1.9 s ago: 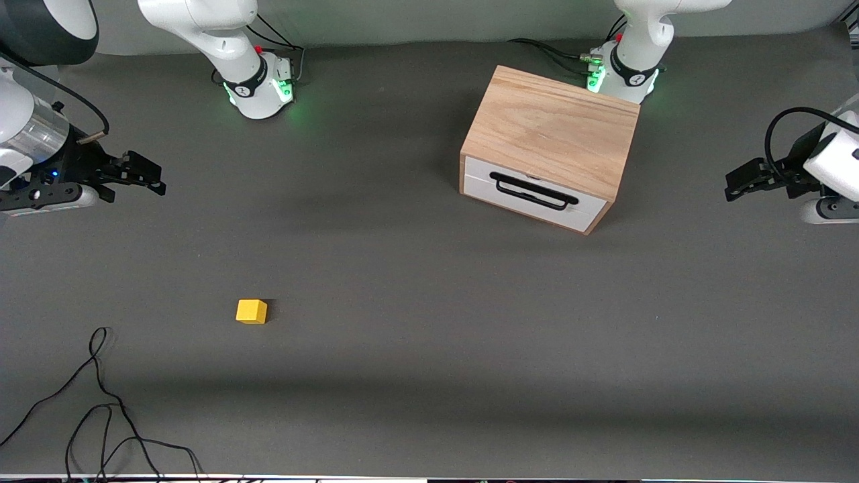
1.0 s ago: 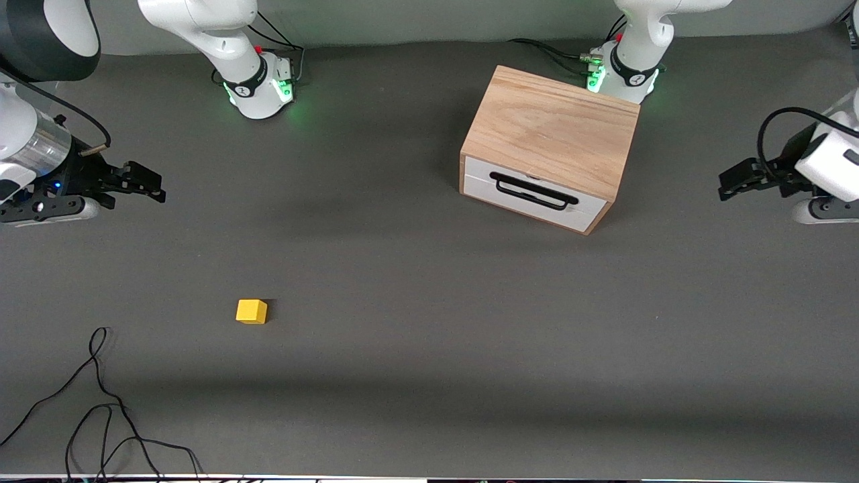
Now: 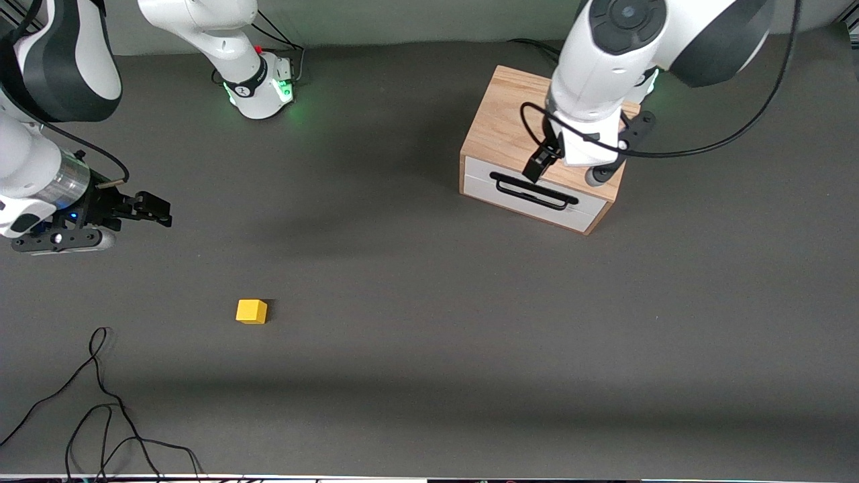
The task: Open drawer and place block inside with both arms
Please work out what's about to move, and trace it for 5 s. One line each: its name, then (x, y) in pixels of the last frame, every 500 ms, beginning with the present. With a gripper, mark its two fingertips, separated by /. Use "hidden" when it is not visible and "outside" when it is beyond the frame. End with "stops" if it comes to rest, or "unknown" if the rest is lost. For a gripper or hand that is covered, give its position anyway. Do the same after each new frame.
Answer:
white-fronted wooden drawer: (542, 158) (542, 158) (542, 158) (542, 158) (542, 158) (542, 158) (542, 159) (540, 166) (536, 178) (532, 191) (528, 203)
robot's left gripper: (536, 174)/(567, 138) (524, 171)/(545, 130) (517, 226)/(534, 189) (519, 227)/(535, 191) (520, 226)/(533, 190) (522, 229)/(535, 193) (519, 234)/(532, 199) (516, 243)/(529, 207) (510, 258)/(524, 223) (505, 274)/(519, 239) (501, 286)/(516, 250)
robot's right gripper: (122, 226)/(168, 222) (133, 239)/(179, 235) (146, 249)/(191, 244) (153, 252)/(198, 247) (164, 268)/(208, 263) (177, 289)/(218, 284) (189, 300)/(229, 295) (202, 312)/(240, 308) (207, 318)/(244, 314) (225, 317)/(260, 314) (231, 314)/(265, 311)

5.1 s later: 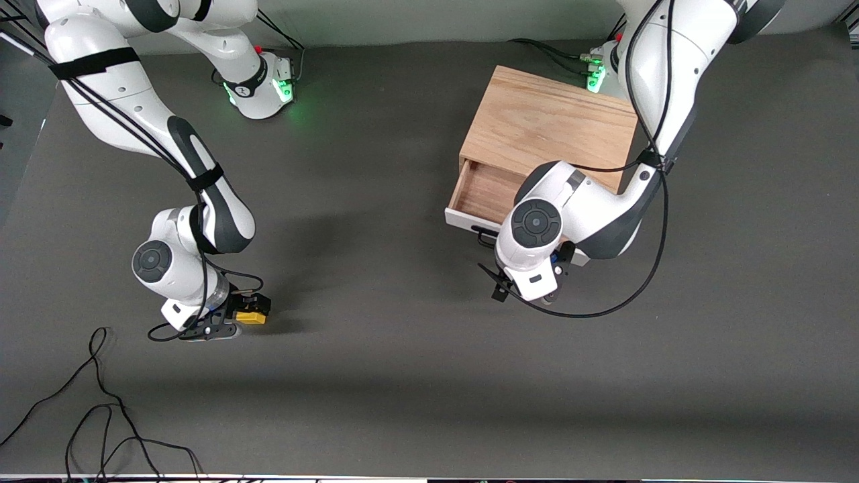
yellow block: (251, 311) (249, 311) (248, 312) (238, 314) (218, 299) (245, 273) (317, 237) (387, 214) (432, 209) (476, 204) (491, 203)
white-fronted wooden drawer: (528, 205) (523, 222) stops
robot's left gripper: (500, 289)/(515, 253) (498, 324)/(510, 286) (548, 332)/(567, 291) (647, 275)/(683, 240) (722, 227)/(772, 206) (732, 194)/(788, 181) (754, 184)/(815, 178) (748, 188)/(808, 184) (744, 189)/(804, 187) stops
robot's right gripper: (231, 315)/(265, 312) (240, 315)/(261, 313) (241, 316)/(260, 314) (232, 318)/(253, 316) (206, 304)/(229, 302) (238, 274)/(264, 274) (302, 239)/(328, 240) (412, 200)/(438, 200) (473, 203)/(496, 204) stops

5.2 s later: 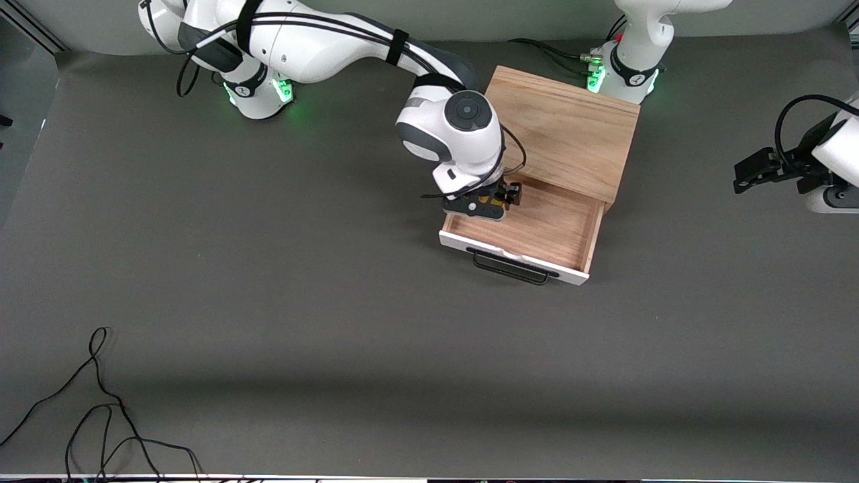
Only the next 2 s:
robot's right gripper: (474, 201)/(506, 206) (467, 201)/(506, 210) (376, 221)/(421, 233) (223, 259)/(268, 268) (129, 235)/(171, 239)

